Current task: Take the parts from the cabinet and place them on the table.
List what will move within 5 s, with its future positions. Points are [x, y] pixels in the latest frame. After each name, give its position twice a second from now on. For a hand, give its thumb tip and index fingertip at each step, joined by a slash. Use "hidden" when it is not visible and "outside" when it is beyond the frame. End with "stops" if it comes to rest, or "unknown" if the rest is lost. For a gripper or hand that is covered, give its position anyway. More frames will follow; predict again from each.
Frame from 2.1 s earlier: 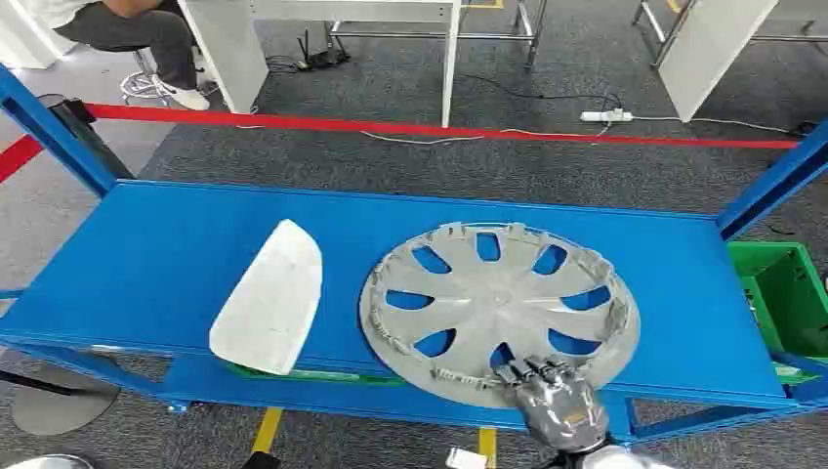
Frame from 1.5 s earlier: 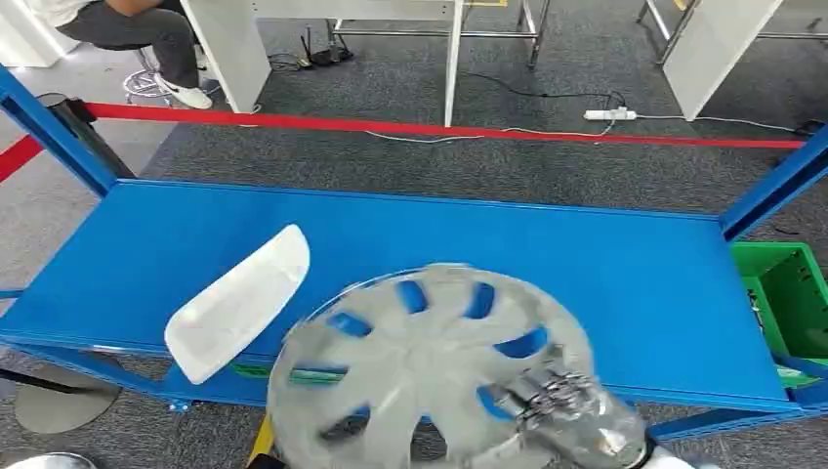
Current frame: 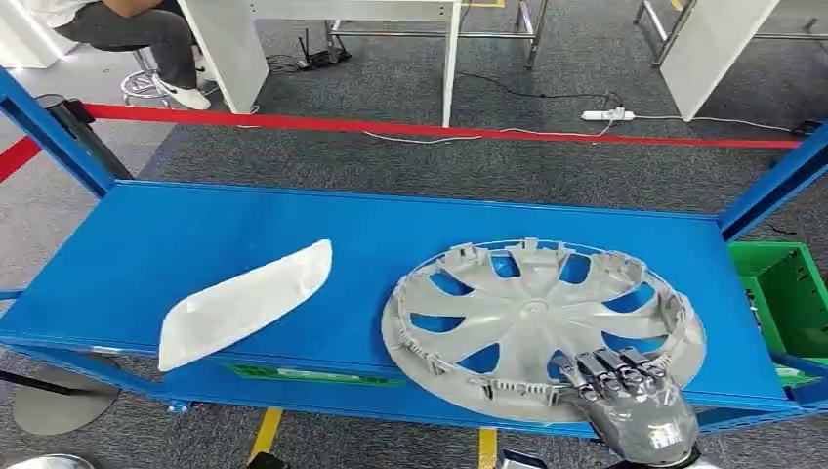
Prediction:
gray round hubcap: [543, 330] [543, 330] [543, 330] [544, 330] [545, 330] [543, 331] [539, 335] [545, 335] [551, 334] [565, 330] [571, 337]
white curved plastic cover: [245, 306] [243, 306] [241, 306] [241, 306] [241, 306] [239, 304] [234, 294] [238, 267] [242, 240] [270, 208] [285, 183]
right robot hand: [577, 393]/[559, 359] [578, 393]/[560, 360] [578, 394]/[560, 360] [578, 394]/[558, 361] [578, 394]/[558, 361] [584, 395]/[566, 362] [587, 399]/[568, 369] [591, 400]/[572, 371] [596, 400]/[577, 372] [591, 397]/[570, 370] [588, 394]/[567, 367]

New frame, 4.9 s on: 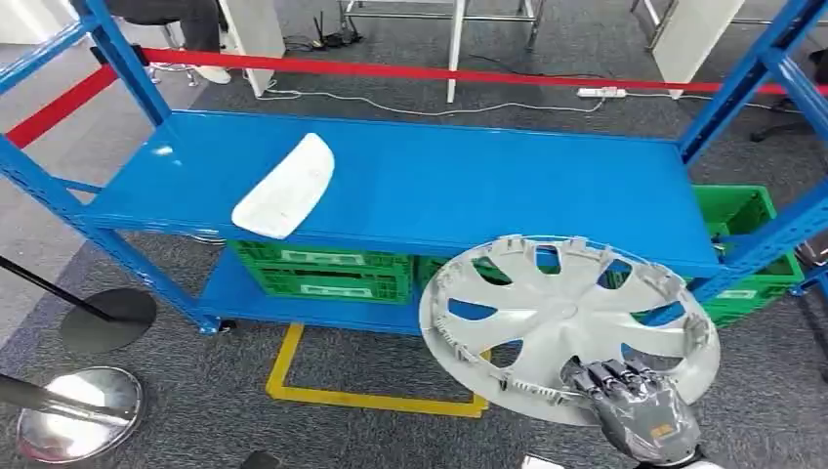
gray round hubcap: [569, 330] [577, 363] [565, 350] [538, 360] [534, 368] stops
white curved plastic cover: [286, 188] [282, 163] [309, 132] [305, 120] [323, 110] [310, 107] [312, 105] stops
right robot hand: [589, 396]/[568, 369] [583, 386]/[563, 359] [578, 372]/[558, 345] [551, 382]/[526, 356] [542, 393]/[518, 367] stops

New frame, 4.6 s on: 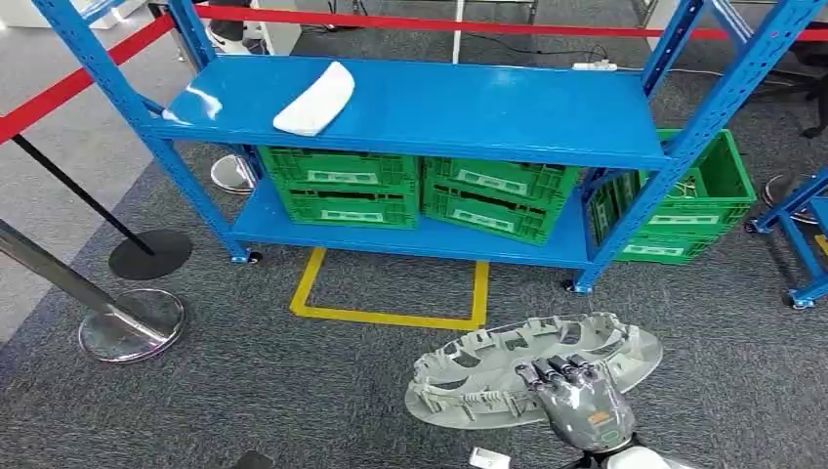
gray round hubcap: [534, 371] [534, 371] [534, 371] [534, 371] [534, 371] [529, 381] [532, 385] [527, 388] [518, 389] [524, 388] [525, 390]
white curved plastic cover: [317, 101] [317, 100] [317, 100] [317, 98] [317, 97] [317, 97] [317, 97] [317, 98] [281, 104] [195, 113] [136, 122]
right robot hand: [541, 394]/[516, 368] [541, 394]/[516, 368] [541, 394]/[516, 368] [541, 394]/[516, 368] [541, 394]/[516, 368] [536, 403]/[511, 377] [538, 407]/[513, 381] [539, 409]/[515, 384] [541, 409]/[518, 384] stops

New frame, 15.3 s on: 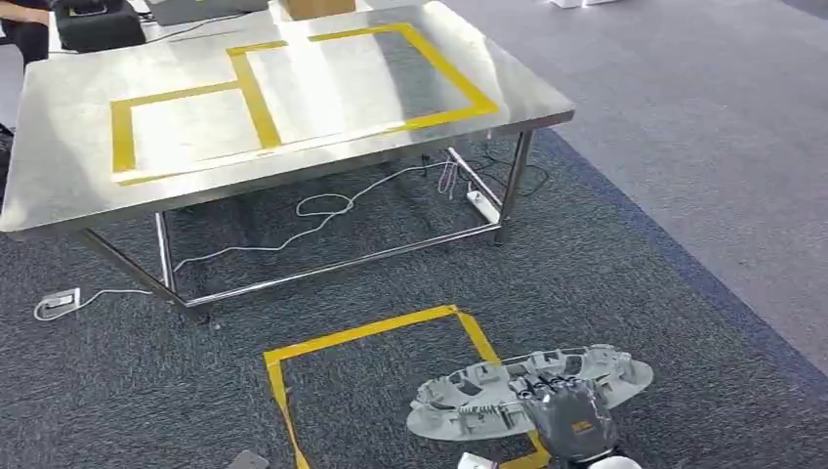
gray round hubcap: [530, 393] [525, 393] [527, 393] [522, 393] [521, 392] [523, 390] [525, 389] [530, 392] [534, 401] [539, 422] [581, 445]
right robot hand: [537, 407]/[512, 382] [533, 405]/[508, 381] [533, 405]/[508, 381] [529, 405]/[504, 382] [527, 404]/[502, 379] [530, 399]/[505, 372] [532, 395]/[508, 365] [536, 398]/[513, 369] [540, 407]/[517, 382] [546, 429]/[521, 406] [587, 451]/[563, 426]

